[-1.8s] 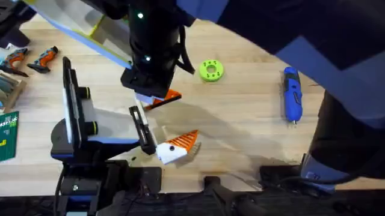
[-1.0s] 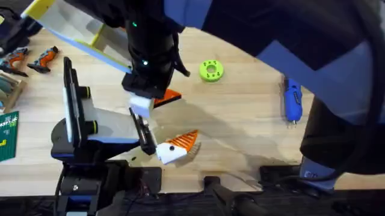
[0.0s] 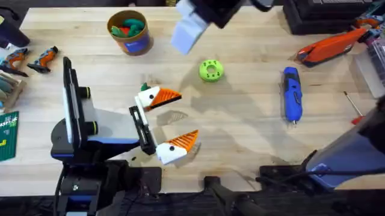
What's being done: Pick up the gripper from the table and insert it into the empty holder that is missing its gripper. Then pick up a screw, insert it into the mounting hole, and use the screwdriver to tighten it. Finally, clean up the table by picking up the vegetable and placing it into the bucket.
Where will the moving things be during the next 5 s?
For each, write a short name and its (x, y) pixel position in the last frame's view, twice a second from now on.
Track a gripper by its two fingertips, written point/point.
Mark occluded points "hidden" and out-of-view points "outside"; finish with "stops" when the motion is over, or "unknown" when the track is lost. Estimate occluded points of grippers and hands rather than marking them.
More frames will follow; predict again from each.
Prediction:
blue electric screwdriver: (292, 95) (292, 95) (292, 95) (292, 95) (292, 95) (292, 95) (292, 95) (292, 95) (292, 95) (292, 95) (295, 85)
left gripper: (181, 96)/(198, 130) (181, 96)/(198, 130) (181, 96)/(198, 130) (181, 96)/(198, 130) (184, 101)/(195, 124) (187, 108)/(191, 115) (189, 110)/(189, 112) stops
right gripper: (179, 49)/(183, 26) (237, 55)/(256, 36) (287, 74)/(319, 81) (288, 75)/(323, 85) (288, 75)/(324, 86) (288, 75)/(324, 86) (286, 77)/(321, 86) (281, 80)/(315, 87) (274, 83)/(307, 88) (275, 87)/(304, 90) (282, 76)/(306, 80)

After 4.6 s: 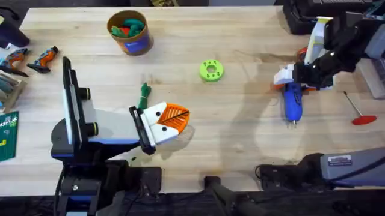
blue electric screwdriver: (292, 95) (295, 83) (298, 70) (290, 31) (275, 2) (220, 8) (190, 32) (164, 46) (156, 50) (147, 54) (141, 58)
right gripper: (276, 88)/(303, 90) (283, 73)/(306, 77) (291, 58)/(310, 64) outside outside outside (182, 6)/(196, 3) (152, 29)/(165, 15) (145, 46)/(155, 26) (137, 63)/(145, 37) (131, 77)/(137, 46)

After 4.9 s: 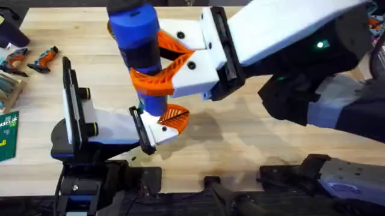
blue electric screwdriver: (141, 58) (140, 59) (140, 60) (139, 61) (139, 61) (139, 61) (137, 62) (137, 62) (144, 56) (153, 49) (162, 42)
right gripper: (131, 77)/(137, 46) (131, 77)/(137, 46) (130, 78)/(136, 47) (129, 78)/(136, 48) (129, 78)/(136, 48) (129, 78)/(136, 48) (128, 80)/(134, 50) (128, 80)/(134, 50) (132, 67)/(139, 41) (137, 50)/(146, 30) (142, 32)/(153, 18)

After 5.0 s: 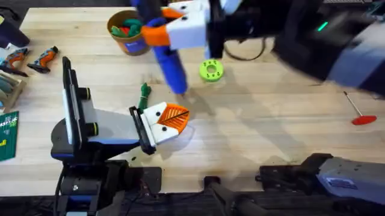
blue electric screwdriver: (162, 42) (227, 50) (276, 60) (265, 73) stops
left gripper: (189, 110)/(189, 112) (189, 110)/(189, 112) (189, 110)/(189, 112) (188, 109)/(190, 114) (184, 101)/(194, 122) (171, 86)/(192, 115) (139, 69)/(172, 86) (118, 71)/(155, 81) (117, 87)/(153, 93) (128, 97)/(157, 99) (137, 96)/(149, 98)
right gripper: (142, 32)/(153, 18) (207, 49)/(218, 36) (258, 66)/(267, 54) (251, 80)/(257, 66) (255, 80)/(263, 58) (263, 50)/(276, 37) (267, 56)/(281, 46) (265, 81)/(266, 77) (262, 90)/(262, 86) stops

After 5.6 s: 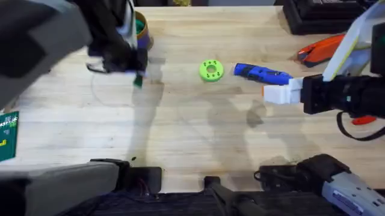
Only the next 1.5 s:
green toy vegetable: (140, 73) (134, 57) (129, 41) (125, 29)
left gripper: (136, 70)/(143, 71) (128, 55)/(141, 55) (120, 39)/(140, 39) (114, 26)/(138, 26)

